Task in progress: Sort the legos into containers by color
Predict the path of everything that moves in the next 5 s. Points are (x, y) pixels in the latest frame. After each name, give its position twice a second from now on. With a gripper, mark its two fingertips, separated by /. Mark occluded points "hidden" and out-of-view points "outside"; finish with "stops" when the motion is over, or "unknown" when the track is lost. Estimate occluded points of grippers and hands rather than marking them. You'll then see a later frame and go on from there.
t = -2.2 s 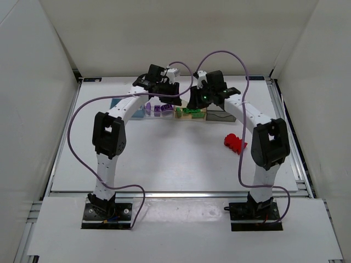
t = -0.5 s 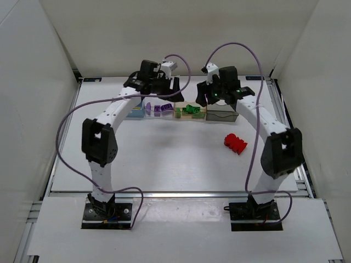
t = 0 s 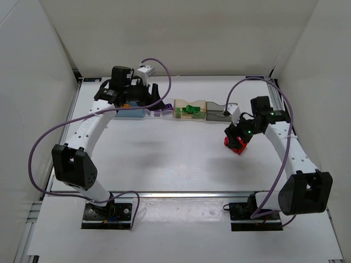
red rectangular lego brick: (242, 147) hidden (242, 147) (242, 147) (242, 147) (241, 148) (230, 144) (203, 128) (196, 124) stops
red sloped lego brick: (237, 145) hidden (237, 145) (237, 145) (237, 145) (236, 146) (225, 142) (199, 125) (191, 121) stops
red curved lego brick: (233, 142) (233, 142) (233, 142) (233, 142) (233, 142) (232, 143) (221, 139) (194, 123) (186, 118) (184, 119) (184, 120)
red rounded lego brick: (229, 140) (229, 140) (229, 140) (229, 140) (229, 140) (228, 141) (217, 137) (189, 121) (182, 116) (180, 117) (180, 118)
robot's left gripper: (156, 101)/(165, 106) (155, 103)/(165, 108) (155, 102)/(164, 108) (154, 103)/(163, 108) (154, 104)/(163, 109) (154, 104)/(163, 109) (156, 112)/(163, 114) (166, 121)/(170, 118) (167, 117)/(174, 115) (173, 113)/(178, 111) (178, 116)/(183, 115)
robot's right gripper: (228, 147)/(235, 136) (239, 160)/(246, 149) (239, 156)/(248, 145) (236, 153)/(245, 141) (236, 153)/(244, 141) (237, 154)/(243, 144) (233, 151)/(239, 143) (201, 135)/(204, 124) (193, 131)/(196, 119) (192, 132)/(194, 121) (192, 133)/(195, 122)

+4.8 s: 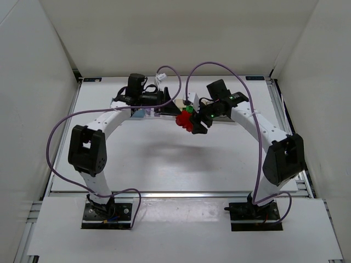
red rectangular lego brick: (194, 125) (195, 125) (195, 126) (195, 127) (194, 124) (193, 123) hidden (221, 111) (222, 107) (230, 108) (228, 111)
red sloped lego brick: (189, 122) (190, 123) (189, 124) (189, 125) (188, 123) (187, 121) (187, 121) (184, 118) (178, 115) stops
red curved lego brick: (184, 120) (184, 121) (184, 122) (184, 123) (183, 121) (181, 120) (181, 118) (178, 116) (173, 114) stops
red rounded lego brick: (180, 118) (179, 119) (179, 120) (179, 121) (178, 119) (175, 118) (176, 116) (172, 115) (167, 113) stops
robot's left gripper: (178, 114)/(182, 113) (177, 117)/(183, 117) (177, 119)/(183, 118) (173, 117)/(179, 117) (174, 116)/(179, 115) (176, 117)/(179, 116) (177, 115)/(179, 114) (173, 114)/(175, 113) (167, 112)/(169, 111) stops
robot's right gripper: (192, 132)/(194, 121) (192, 132)/(195, 122) (192, 132)/(195, 121) (192, 133)/(195, 122) (191, 131)/(194, 119) (189, 127)/(192, 116) (197, 140)/(199, 129) (213, 121)/(220, 112) (215, 106)/(227, 104) (224, 107)/(235, 107) (220, 107)/(234, 107)

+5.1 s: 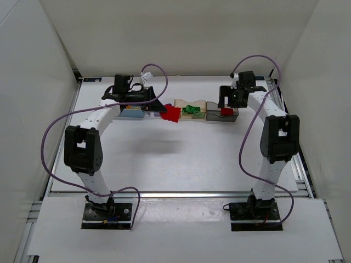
red sloped lego brick: (177, 114) (179, 114) (183, 114) (187, 113) (192, 112) (203, 107) (214, 103) (217, 108) (213, 114) stops
robot's left gripper: (165, 111)/(167, 110) (168, 112)/(168, 111) (172, 108)/(171, 108) (173, 109)/(172, 108) (173, 107)/(173, 107) (163, 105)/(164, 105) (161, 106)/(163, 106) (161, 107)/(163, 106) (161, 104)/(163, 104) (170, 105)/(170, 105) (172, 107)/(172, 107)
robot's right gripper: (219, 107)/(234, 107) (208, 101)/(211, 98) (193, 115)/(190, 111) (185, 115)/(183, 112) (182, 113)/(182, 112) (203, 107)/(204, 106) (213, 103)/(217, 102) (213, 106)/(221, 103) (207, 100)/(214, 95) (186, 109)/(186, 105) (178, 111)/(177, 108)

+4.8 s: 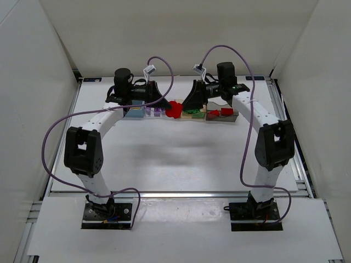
red curved lego brick: (177, 110) (177, 110) (188, 111) (208, 111) (226, 112) (225, 112) (223, 113) (222, 113) (222, 113) (222, 113) hidden
red rounded lego brick: (171, 109) (171, 109) (169, 109) (167, 109) (165, 110) (184, 108) (205, 106) (217, 107) (220, 110) stops
robot's left gripper: (172, 107)/(172, 107) (172, 107)/(172, 107) (169, 107)/(170, 108) (165, 105)/(167, 106) (164, 107)/(166, 108) (187, 93)/(191, 94) (210, 102)/(214, 105) (218, 101)/(221, 104) (214, 97)/(223, 105) (198, 73)/(210, 82) (141, 116)/(157, 122)
robot's right gripper: (181, 109)/(181, 105) (174, 113)/(174, 112) (197, 105)/(198, 104) (223, 109)/(227, 107) (224, 112)/(237, 105) (231, 89)/(248, 83) (252, 101)/(272, 98) (255, 110)/(274, 108) (255, 114)/(274, 112) (237, 111)/(250, 108) (212, 125)/(226, 121)

